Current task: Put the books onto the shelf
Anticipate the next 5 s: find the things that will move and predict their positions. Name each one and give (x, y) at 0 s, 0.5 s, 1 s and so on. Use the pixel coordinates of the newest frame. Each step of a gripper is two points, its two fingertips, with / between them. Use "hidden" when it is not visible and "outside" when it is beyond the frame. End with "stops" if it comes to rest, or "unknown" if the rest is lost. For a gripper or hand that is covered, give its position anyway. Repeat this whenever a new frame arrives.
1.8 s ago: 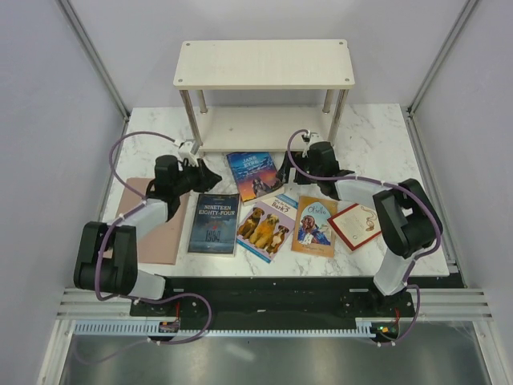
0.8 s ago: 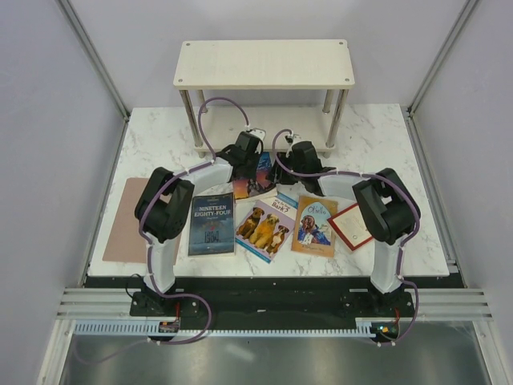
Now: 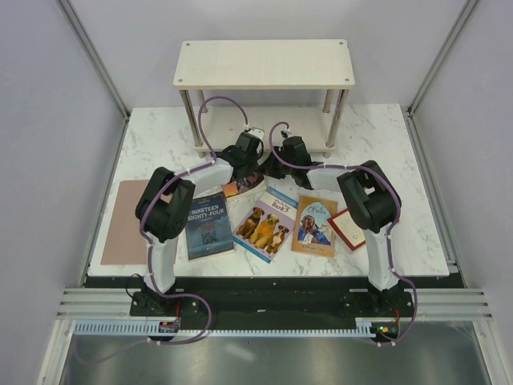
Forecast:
Jane Eyre book: (240, 172) (243, 180) (245, 179) (247, 178) (250, 178) (253, 179) (254, 187) (257, 189) (261, 187) (261, 179) (256, 167)
robot's left gripper: (247, 171)/(247, 171) (222, 183)/(245, 188) (216, 188)/(242, 187) (214, 210)/(230, 198) (231, 202)/(240, 191) (243, 198)/(248, 188) (241, 201)/(247, 192) (247, 191)/(256, 186) (252, 187)/(256, 187) (245, 180)/(250, 181) (245, 171)/(248, 171)
robot's right gripper: (258, 171)/(258, 171) (260, 173)/(260, 173) (263, 168)/(263, 168) (262, 161)/(262, 161) (260, 159)/(260, 159) (258, 160)/(258, 160) (269, 180)/(269, 180) (275, 200)/(275, 200) (270, 202)/(280, 204) (274, 205)/(287, 201) (271, 207)/(276, 207)

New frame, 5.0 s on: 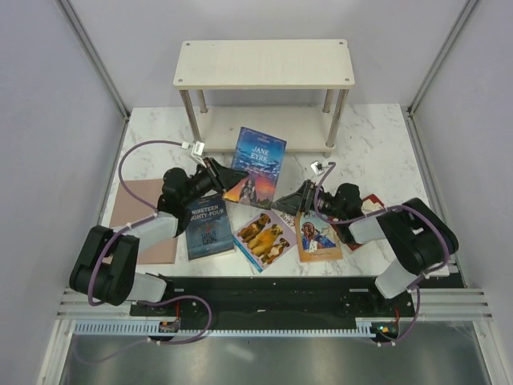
Jane Eyre book: (256, 168) (260, 162) (264, 168) (261, 165) (241, 151) (238, 138) (234, 126) (228, 121) stops
robot's left gripper: (244, 171)/(247, 171) (249, 165)/(250, 166) (253, 171)/(254, 171) (252, 170)/(254, 169) (229, 160)/(242, 161) (202, 164)/(223, 163) (198, 167)/(219, 165) (194, 166)/(216, 165) (197, 171)/(218, 170) (200, 175)/(221, 174) (201, 175)/(221, 175)
robot's right gripper: (272, 205)/(277, 201) (269, 204)/(274, 208) (267, 195)/(270, 198) (267, 192)/(267, 194) (253, 175)/(254, 174) (242, 157)/(244, 157) (235, 139)/(237, 141) (231, 135)/(235, 137) (233, 137)/(237, 139) (241, 132)/(255, 136) (242, 125)/(255, 129)

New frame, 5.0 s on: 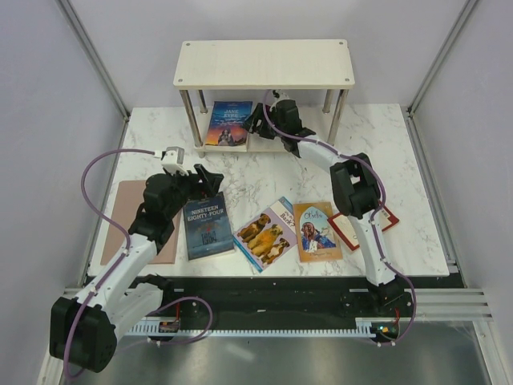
Nineteen Eighty-Four book: (208, 226) (208, 226) (208, 226) (208, 226) (206, 226) (204, 225) (203, 225) (205, 215) (232, 178) (237, 172) (243, 171)
purple book with dogs: (268, 233) (268, 233) (268, 233) (268, 233) (267, 234) (267, 234) (267, 234) (271, 231) (293, 217) stops
robot's left gripper: (201, 175)/(221, 175) (201, 175)/(221, 175) (197, 182)/(217, 180) (195, 214)/(195, 214) (195, 212)/(195, 212) (195, 212)/(195, 212) (196, 212)/(196, 212) (190, 211)/(201, 207) (195, 179)/(217, 178) (213, 177)/(233, 182) (218, 172)/(235, 178)
robot's right gripper: (242, 126)/(255, 130) (234, 125)/(247, 128) (243, 132)/(260, 135) (237, 167)/(254, 166) (218, 216)/(226, 214) (217, 215)/(225, 213) (214, 213)/(221, 212) (213, 207)/(213, 207) (239, 167)/(239, 167) (248, 158)/(248, 158) (251, 157)/(251, 157)

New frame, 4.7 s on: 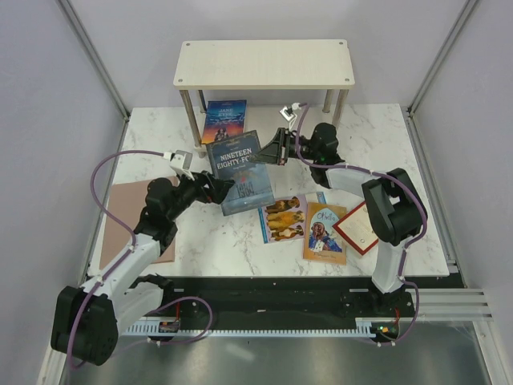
Nineteen Eighty-Four book: (240, 172) (245, 171) (250, 167) (254, 166) (263, 167) (265, 159) (266, 157) (267, 156) (256, 158) (244, 158) (238, 142)
robot's left gripper: (213, 175)/(232, 180) (230, 175)/(236, 178) (237, 172)/(239, 173) (243, 171)/(244, 172) (249, 164)/(249, 165) (250, 158)/(249, 159) (249, 155)/(249, 156) (252, 158)/(252, 160) (253, 158)/(252, 159) (235, 160)/(237, 167) (193, 152)/(214, 160)
robot's right gripper: (250, 158)/(250, 158) (254, 159)/(254, 159) (258, 153)/(261, 152) (271, 174)/(287, 166) (275, 186)/(286, 175) (274, 190)/(284, 179) (271, 194)/(278, 183) (267, 197)/(274, 186) (267, 189)/(268, 187) (252, 183)/(254, 182) (242, 156)/(245, 156)

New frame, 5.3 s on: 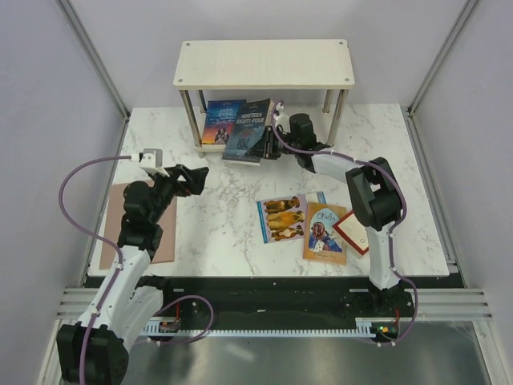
Nineteen Eighty-Four book: (248, 132) (237, 119) (233, 117) (231, 119) (229, 122) stops
robot's left gripper: (183, 166)/(206, 167) (185, 173)/(207, 174) (193, 182)/(214, 184) (201, 187)/(222, 190) (210, 191)/(229, 195) (215, 194)/(235, 198) (221, 196)/(240, 201) (222, 197)/(241, 202) (223, 198)/(242, 203) (224, 198)/(243, 204) (260, 196)/(261, 196)
robot's right gripper: (247, 154)/(250, 154) (238, 139)/(239, 140) (232, 135)/(234, 136) (227, 139)/(234, 142) (236, 141)/(249, 142) (245, 139)/(260, 140) (243, 131)/(257, 132) (238, 126)/(252, 127) (234, 123)/(248, 124) (236, 126)/(251, 127) (273, 126)/(297, 125)

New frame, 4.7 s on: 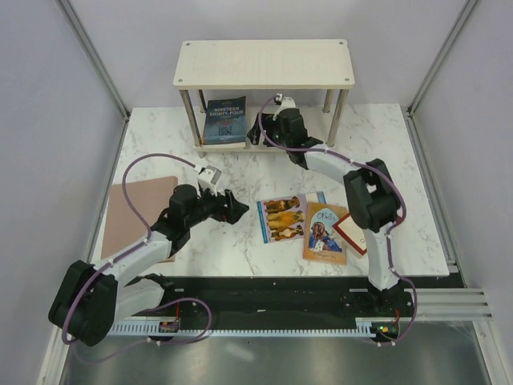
red-bordered cream book: (367, 225) (367, 225) (367, 225) (364, 222) (354, 213) (340, 202) (329, 192) (325, 186) (320, 182) (314, 181) (310, 178)
robot's left gripper: (230, 199)/(248, 206) (283, 204)/(283, 204) (326, 207)/(326, 207) (331, 213)/(331, 213) (327, 214)/(327, 214) (309, 198)/(309, 198) (313, 192)/(313, 192) (314, 191)/(314, 191) (312, 189)/(312, 189) (281, 187)/(294, 194) (259, 163)/(272, 168)
robot's right gripper: (250, 134)/(270, 134) (299, 153)/(323, 155) (373, 192)/(393, 210) (370, 221)/(386, 241) (329, 201)/(348, 214) (332, 200)/(352, 213) (331, 190)/(349, 203) (331, 187)/(342, 195) (324, 185)/(326, 187) (321, 181)/(323, 182) (325, 174)/(327, 174)

